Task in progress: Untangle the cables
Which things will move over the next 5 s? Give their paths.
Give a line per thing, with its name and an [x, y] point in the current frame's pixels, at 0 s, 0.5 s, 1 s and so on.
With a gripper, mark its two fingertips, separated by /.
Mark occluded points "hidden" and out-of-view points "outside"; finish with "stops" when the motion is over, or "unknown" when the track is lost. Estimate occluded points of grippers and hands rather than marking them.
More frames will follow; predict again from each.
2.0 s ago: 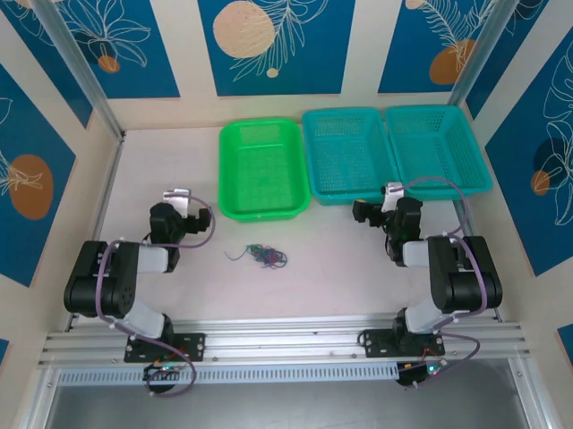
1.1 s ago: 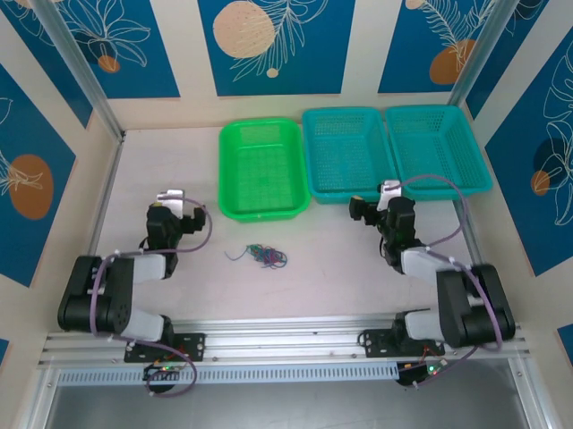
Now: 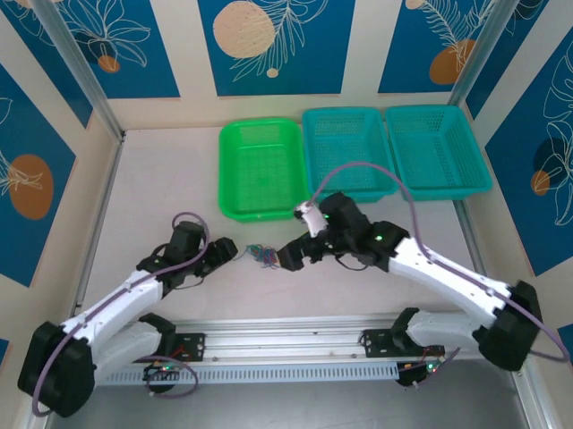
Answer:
long blue cable: [257, 254] [257, 254] [257, 248] [255, 240] [275, 252] [286, 256] [288, 254] [291, 251] [293, 249] [293, 246] [289, 244]
short blue cable: [272, 257] [272, 257] [277, 262] hidden hidden hidden hidden hidden [329, 248] hidden hidden
thin blue cable: [268, 256] [268, 256] [273, 259] hidden hidden hidden hidden hidden [328, 245] hidden hidden
thin red cable: [270, 257] [270, 257] [274, 260] hidden hidden hidden hidden hidden [329, 248] hidden hidden
red cable: [271, 257] [271, 257] [275, 260] hidden hidden hidden hidden hidden [329, 248] hidden hidden
green cable: [263, 254] [263, 254] [268, 255] hidden [305, 233] [308, 233] [314, 232] [320, 231] [324, 231] hidden hidden
robot's left gripper: [219, 260]/[234, 249] [233, 255]/[233, 255] [223, 231]/[223, 231] [191, 217]/[191, 217] [216, 243]/[216, 243] [235, 240]/[248, 245] [298, 256]/[308, 267] [319, 255]/[320, 256] [284, 239]/[284, 239] [248, 226]/[248, 226] [242, 226]/[242, 226]
robot's right gripper: [279, 255]/[302, 239] [260, 260]/[283, 242] [264, 252]/[273, 246] [285, 258]/[296, 253] [299, 255]/[303, 253] [305, 244]/[309, 242] [309, 240]/[313, 238] [310, 240]/[314, 239] [317, 240]/[323, 240] [335, 244]/[342, 246] [338, 251]/[344, 253]

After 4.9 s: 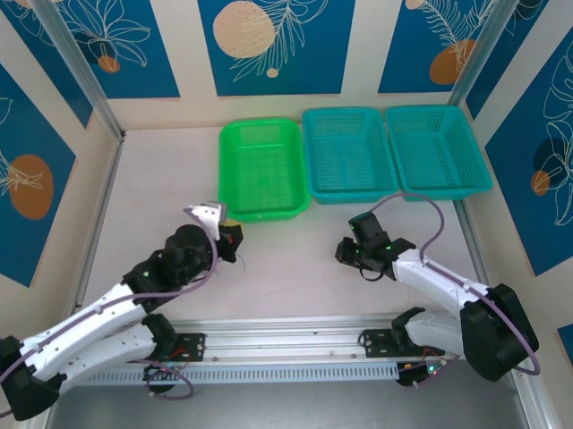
long blue cable: [294, 243] [271, 248] [271, 250] [268, 255] [268, 256] [266, 258] [282, 254] [284, 254] [276, 257] [275, 259] [271, 249]
short blue cable: hidden [295, 242] [296, 245] [290, 248] [290, 249] [293, 247] [352, 244] [383, 250] [375, 252] [362, 258] [365, 254]
thin blue cable: hidden [295, 244] [296, 248] [290, 250] [290, 252] [292, 251] [349, 247] [374, 253] [364, 256] [356, 259] [362, 254]
thin red cable: hidden [295, 242] [297, 246] [290, 248] [290, 249] [293, 248] [348, 244] [378, 254] [368, 259] [359, 264] [365, 259]
red cable: hidden [296, 241] [298, 245] [292, 247] [291, 248] [295, 246] [351, 243] [387, 254] [372, 261] [361, 266] [367, 260]
green cable: hidden [297, 243] [298, 248] [293, 248] [292, 249] [293, 249] [350, 247] [369, 255] [351, 256] [346, 258] [353, 246]
robot's left gripper: [240, 223]/[240, 223] [260, 250]/[260, 250] [260, 250]/[260, 250] [256, 259]/[257, 259] [254, 260]/[254, 261] [247, 258]/[247, 258] [225, 251]/[225, 251] [208, 252]/[208, 252] [222, 249]/[222, 249] [219, 247]/[219, 247] [194, 245]/[194, 245]
robot's right gripper: [340, 252]/[346, 254] [325, 247]/[336, 249] [298, 244]/[315, 244] [289, 232]/[308, 236] [286, 236]/[299, 237] [302, 240]/[302, 240] [373, 241]/[374, 242] [433, 264]/[433, 265] [368, 246]/[381, 254] [339, 252]/[364, 253] [355, 251]/[356, 251]

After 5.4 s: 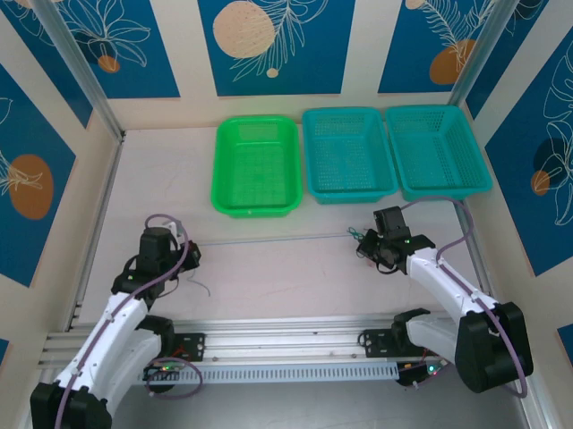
long blue cable: [267, 241] [291, 265] [299, 269] [296, 284] [296, 283] [296, 274] [291, 274] [287, 273] [283, 268] [280, 275] [277, 280]
short blue cable: [368, 250] [352, 243] [338, 241] [341, 239] [349, 245] [354, 253] [336, 251] [323, 247] [319, 241] [314, 248] [310, 259]
thin blue cable: [367, 249] [350, 244] [338, 242] [339, 241] [344, 244] [345, 249] [328, 249] [317, 246] [314, 239] [307, 251] [303, 266]
thin red cable: [370, 255] [354, 247] [341, 243] [342, 244] [341, 246] [336, 249] [324, 248] [317, 244] [316, 235] [315, 244] [311, 260]
red cable: [372, 256] [355, 249] [343, 245] [344, 246] [345, 249] [343, 254] [331, 252] [323, 248] [321, 240] [317, 253] [312, 269]
green cable: [359, 237] [345, 231] [330, 230] [331, 232] [335, 234] [338, 235] [322, 237] [311, 237] [306, 232] [299, 249] [297, 266]
robot's left gripper: [195, 249]/[195, 249] [223, 247]/[239, 253] [293, 239]/[305, 250] [319, 244]/[319, 244] [273, 227]/[273, 227] [292, 237]/[301, 243] [313, 241]/[314, 241] [295, 229]/[295, 229] [282, 220]/[282, 220] [289, 241]/[289, 241] [285, 256]/[285, 256]
robot's right gripper: [368, 247]/[369, 248] [348, 239]/[349, 240] [336, 240]/[336, 240] [336, 239]/[337, 239] [377, 252]/[378, 253] [336, 242]/[337, 242] [326, 241]/[327, 241] [319, 246]/[319, 246] [312, 240]/[313, 240] [312, 259]/[318, 258] [300, 259]/[318, 255]

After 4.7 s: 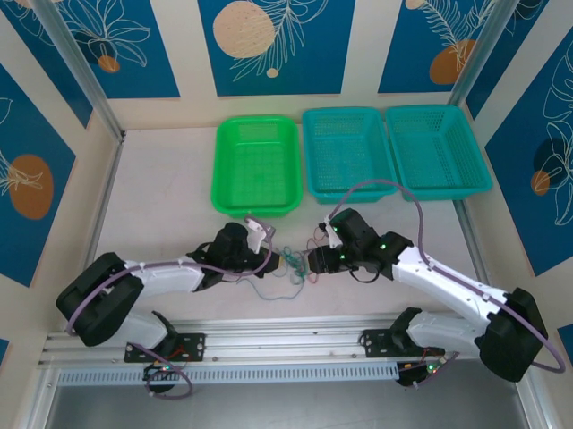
long blue cable: [278, 281] [276, 279] [275, 277] [272, 268] [268, 262] [256, 249] [251, 105] [256, 102] [265, 160] stops
short blue cable: [312, 256] [308, 260] [312, 262] [310, 262] [341, 253] [348, 250] [347, 251] [346, 251] [346, 251] [338, 256] [321, 260]
thin blue cable: [303, 264] [303, 267] [304, 265] [307, 255] [346, 249] [349, 253] [347, 254] [347, 255] [348, 255] [338, 257] [322, 258]
thin red cable: [314, 253] [310, 265] [309, 266] [303, 255] [341, 242] [345, 242] [343, 243] [343, 244] [343, 247] [337, 254] [323, 258]
red cable: [314, 265] [311, 271] [309, 271] [308, 251] [345, 240] [347, 240] [346, 241] [346, 242] [347, 246] [343, 256] [330, 256]
green cable: [295, 263] [298, 268] [297, 266] [310, 249] [351, 245] [352, 253] [350, 254] [350, 254] [353, 255] [339, 256] [320, 251]
robot's left gripper: [282, 258]/[282, 258] [287, 256]/[287, 256] [287, 256]/[287, 256] [284, 249]/[284, 249] [264, 250]/[264, 250] [256, 197]/[256, 197] [235, 29]/[235, 29] [252, 72]/[252, 72] [232, 101]/[257, 104] [210, 121]/[235, 127] [263, 235]/[277, 243]
robot's right gripper: [311, 262]/[323, 260] [294, 257]/[309, 253] [289, 247]/[292, 246] [314, 238]/[315, 238] [371, 241]/[372, 241] [368, 248]/[368, 248] [365, 248]/[365, 248] [365, 248]/[365, 249] [368, 247]/[368, 247] [352, 245]/[352, 245] [333, 235]/[333, 235]

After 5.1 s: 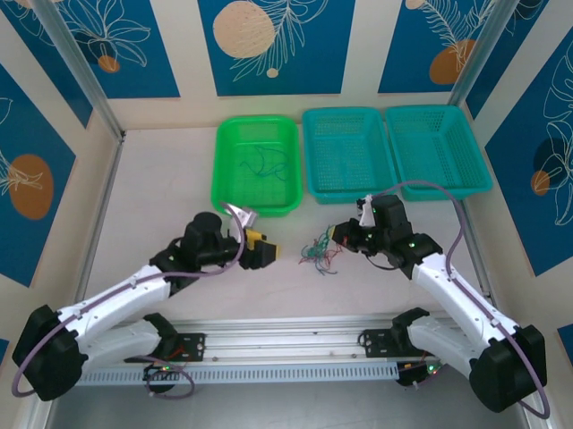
short blue cable: [319, 260] [319, 256] [320, 251] [308, 246] [287, 240] [261, 189] [253, 173] [255, 179] stops
thin blue cable: [320, 258] [323, 253] [327, 247] [345, 254] [372, 269] [362, 272] [335, 270] [318, 265] [315, 259] [315, 259] [308, 258]
thin red cable: [321, 258] [326, 255] [332, 252] [347, 260] [368, 274] [362, 279] [343, 275] [329, 267] [325, 263] stops
red cable: [329, 256] [331, 254] [335, 250] [350, 258] [374, 272] [368, 279] [353, 277] [343, 274] [339, 271] stops
green cable: [318, 250] [322, 243] [327, 234] [347, 239] [378, 251] [350, 255] [323, 254] [318, 247] [323, 239] [326, 240] [333, 241]
robot's left gripper: [266, 237]/[279, 246] [289, 255]/[301, 267] [310, 246]/[323, 256] [315, 250]/[315, 250] [285, 248]/[285, 248] [249, 208]/[249, 208] [244, 166]/[253, 166] [237, 184]/[251, 186] [275, 260]/[288, 263] [299, 261]/[311, 263] [309, 261]/[309, 261]
robot's right gripper: [332, 234]/[333, 234] [341, 221]/[341, 221] [347, 224]/[347, 224] [360, 225]/[361, 225] [401, 246]/[401, 247] [372, 244]/[372, 244] [330, 242]/[330, 243] [322, 233]/[323, 233] [335, 227]/[335, 228] [338, 230]/[338, 231] [339, 231]/[340, 231]

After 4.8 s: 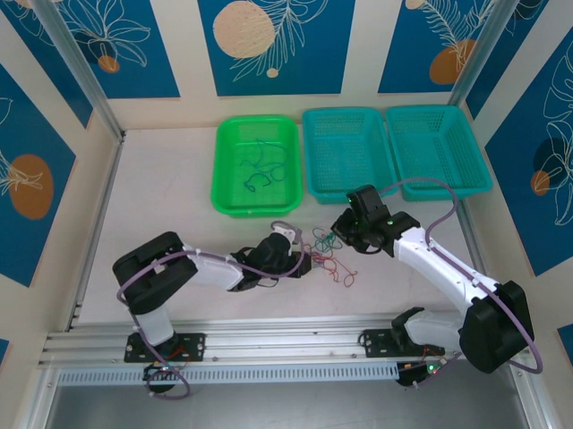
thin blue cable: [316, 259] [292, 255] [267, 250] [241, 246] [229, 244] [246, 242] [251, 233] [239, 233] [227, 232] [231, 211] [253, 186]
thin red cable: [327, 262] [318, 258] [310, 254] [286, 247] [237, 236] [245, 237] [262, 242] [279, 241] [336, 243] [358, 246] [341, 247]
red cable: [339, 271] [346, 263] [353, 256] [364, 251] [369, 253] [354, 253] hidden [356, 246] stops
green cable: [326, 240] [347, 244] [368, 247] [387, 249] [378, 246] [355, 243] [356, 238] stops
robot's left gripper: [307, 261]/[311, 261] [296, 260]/[296, 260] [259, 252]/[259, 252] [227, 245]/[227, 245] [224, 253]/[224, 253] [237, 246]/[237, 246] [244, 235]/[244, 235] [235, 235]/[235, 235] [217, 238]/[217, 238] [219, 224]/[219, 224] [242, 165]/[248, 164]
robot's right gripper: [339, 231]/[339, 231] [353, 230]/[353, 231] [397, 240]/[397, 241] [408, 244]/[408, 245] [372, 228]/[376, 234] [301, 246]/[321, 241] [267, 254]/[282, 237] [269, 235]/[269, 235] [352, 237]/[352, 237] [377, 251]/[377, 251] [356, 246]/[356, 246]

